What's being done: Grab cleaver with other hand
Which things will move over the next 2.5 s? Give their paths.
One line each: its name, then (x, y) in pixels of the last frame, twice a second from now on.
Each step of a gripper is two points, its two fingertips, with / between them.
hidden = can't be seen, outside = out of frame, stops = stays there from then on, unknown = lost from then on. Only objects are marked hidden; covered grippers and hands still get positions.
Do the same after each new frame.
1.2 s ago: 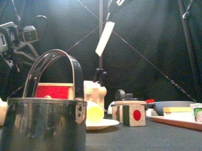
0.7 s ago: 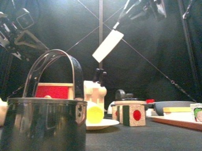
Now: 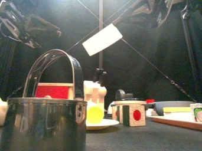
white cleaver with black handle: (105, 37) (101, 38) (100, 35) (100, 32) (100, 30) (99, 28)
left gripper: (60, 31)/(59, 34) (64, 24)/(72, 39) (70, 27)/(76, 42) (76, 30)/(79, 44) (80, 32)/(81, 43) (82, 34)/(82, 39)
right gripper: (120, 17)/(122, 19) (116, 17)/(117, 19) (115, 14)/(117, 16) (115, 10)/(117, 12) (114, 8)/(116, 10) (113, 6)/(115, 9)

